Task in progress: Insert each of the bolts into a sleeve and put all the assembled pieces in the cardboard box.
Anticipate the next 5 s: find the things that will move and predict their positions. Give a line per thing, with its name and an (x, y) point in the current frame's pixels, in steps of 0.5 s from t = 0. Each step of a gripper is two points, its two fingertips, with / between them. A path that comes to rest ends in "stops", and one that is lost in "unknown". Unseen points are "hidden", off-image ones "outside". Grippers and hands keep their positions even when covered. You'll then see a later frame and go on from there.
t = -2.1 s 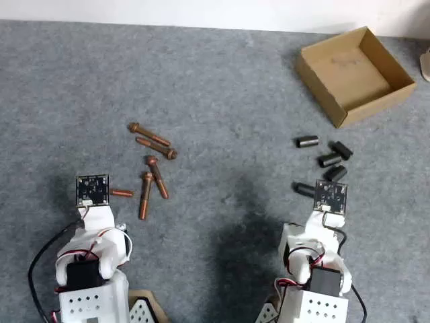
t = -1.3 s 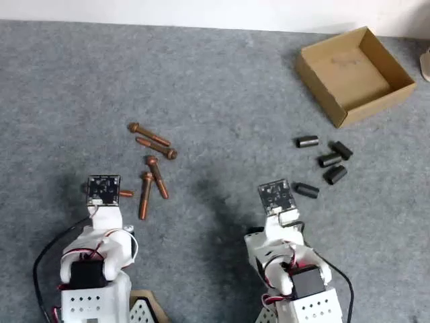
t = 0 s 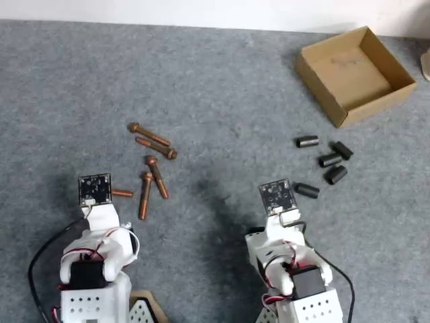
copper bolt: (145, 195) (145, 195) (145, 195) (145, 195) (143, 195) (136, 195) (135, 194) (135, 194) (136, 194) (139, 193) (141, 192)
left gripper: (105, 225)/(111, 224) (100, 220)/(106, 220) (96, 201)/(103, 201) (113, 190)/(121, 190) (135, 191)/(145, 192) (132, 191)/(146, 192) (132, 193)/(161, 192) (127, 188)/(151, 187) (125, 184)/(143, 182) (128, 184)/(144, 182) (132, 183)/(145, 182)
right gripper: (259, 229)/(253, 231) (259, 229)/(253, 231) (259, 229)/(253, 231) (259, 229)/(253, 231) (259, 229)/(253, 231) (259, 229)/(253, 231) (259, 229)/(253, 231) (259, 229)/(253, 231) (261, 228)/(255, 229) (266, 223)/(259, 223) (271, 218)/(264, 218)

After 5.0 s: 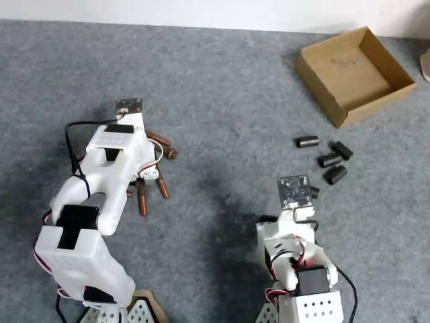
copper bolt: (141, 192) (141, 192) (140, 192) (134, 191) (131, 192) (135, 193) (135, 193) (135, 193) (135, 193) (136, 196) (143, 201)
black sleeve: (306, 190) hidden hidden hidden (306, 190) (306, 190) (306, 190) (306, 190) (306, 190) (302, 199) hidden
left gripper: (132, 183)/(145, 182) (132, 183)/(145, 182) (132, 182)/(144, 182) (129, 180)/(140, 182) (129, 181)/(139, 184) (133, 183)/(144, 186) (133, 183)/(144, 186) (133, 183)/(144, 186) (133, 183)/(144, 186) (133, 186)/(144, 189) (141, 189)/(152, 192)
right gripper: (271, 218)/(264, 218) (286, 220)/(279, 220) (311, 204)/(304, 205) (326, 183)/(316, 184) (339, 166)/(326, 165) (350, 163)/(334, 158) (352, 171)/(334, 164) (344, 177)/(328, 169) (341, 179)/(330, 170) (323, 190)/(312, 183) (298, 184)/(286, 180)

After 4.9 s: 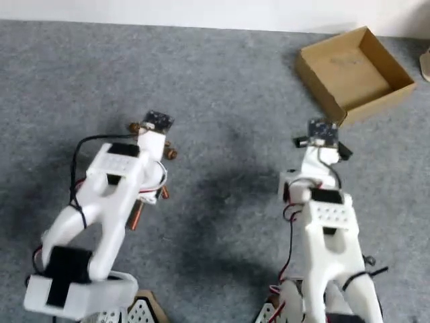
copper bolt: (140, 205) (154, 185) (186, 137) hidden hidden (205, 153) (204, 149) (205, 140) (210, 142) (217, 152) (225, 161)
black sleeve: hidden (273, 179) (269, 184) (262, 190) (252, 188) (238, 177) (231, 172) (227, 176) hidden hidden hidden
left gripper: (138, 193)/(149, 196) (153, 172)/(163, 176) (189, 118)/(199, 124) (187, 137)/(196, 142) (189, 148)/(198, 153) (196, 148)/(206, 153) (198, 144)/(208, 148) (199, 132)/(210, 136) (204, 133)/(215, 137) (212, 143)/(223, 147) (220, 152)/(231, 156)
right gripper: (302, 184)/(291, 180) (279, 184)/(266, 184) (275, 189)/(261, 190) (268, 194)/(255, 196) (258, 193)/(245, 196) (245, 181)/(232, 185) (238, 176)/(224, 180) (234, 179)/(221, 184) (234, 179)/(221, 185) (237, 178)/(224, 184) (239, 177)/(227, 183)

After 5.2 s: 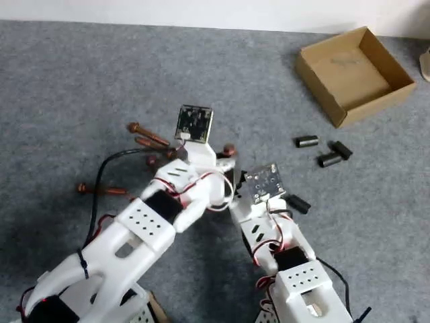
copper bolt: (228, 165) (231, 171) (235, 177) (243, 180) (255, 177) (262, 172) hidden hidden hidden hidden hidden
black sleeve: hidden hidden hidden (243, 183) (255, 178) (262, 174) hidden hidden hidden hidden hidden
left gripper: (223, 156)/(234, 160) (226, 164)/(238, 168) (229, 172)/(243, 177) (215, 172)/(241, 175) (190, 165)/(233, 165) (188, 168)/(234, 165) (188, 168)/(234, 168) stops
right gripper: (241, 176)/(228, 182) (242, 178)/(229, 184) (244, 180)/(231, 186) (250, 181)/(237, 185) (262, 177)/(249, 180) (289, 151)/(277, 155) (327, 110)/(317, 115) (347, 90)/(337, 96) (359, 84)/(348, 91) (361, 87)/(348, 93) (358, 86)/(342, 89)

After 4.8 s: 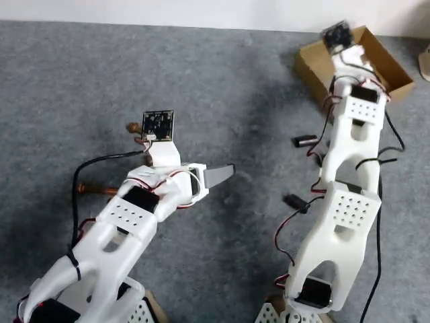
black sleeve: (330, 159) (330, 159) (330, 159) (330, 159) (330, 159) (328, 159) (325, 161) (318, 164) (315, 166) (312, 168) (312, 168)
right gripper: (361, 87)/(346, 92) (354, 100)/(337, 102) (352, 132)/(335, 132) (354, 146)/(339, 147) (350, 148)/(335, 149) (345, 147)/(331, 151) (342, 147)/(327, 153) (335, 148)/(320, 155) (334, 149)/(319, 155) (334, 149)/(318, 156) (342, 151)/(327, 159)

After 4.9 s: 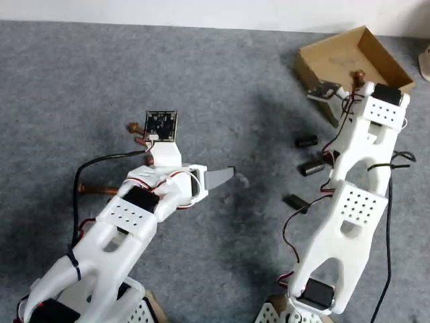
black sleeve: (312, 168) (312, 168) (310, 167) (307, 168) (304, 169) (302, 170) (302, 170) hidden hidden hidden hidden
left gripper: (189, 169)/(234, 171) (189, 169)/(234, 171) (189, 169)/(234, 171) (189, 169)/(228, 171) (189, 169)/(222, 172) (186, 170)/(203, 173) (176, 174)/(185, 173) (164, 170)/(173, 169) (161, 175)/(172, 174) (159, 179)/(170, 179) (157, 183)/(169, 182)
right gripper: (343, 151)/(328, 158) (341, 154)/(326, 162) (331, 152)/(317, 161) (331, 148)/(319, 148) (331, 143)/(321, 135) (321, 137)/(312, 123) (292, 156)/(280, 144) (290, 179)/(275, 172) (288, 177)/(275, 173) (285, 176)/(275, 174) (283, 175)/(275, 174)

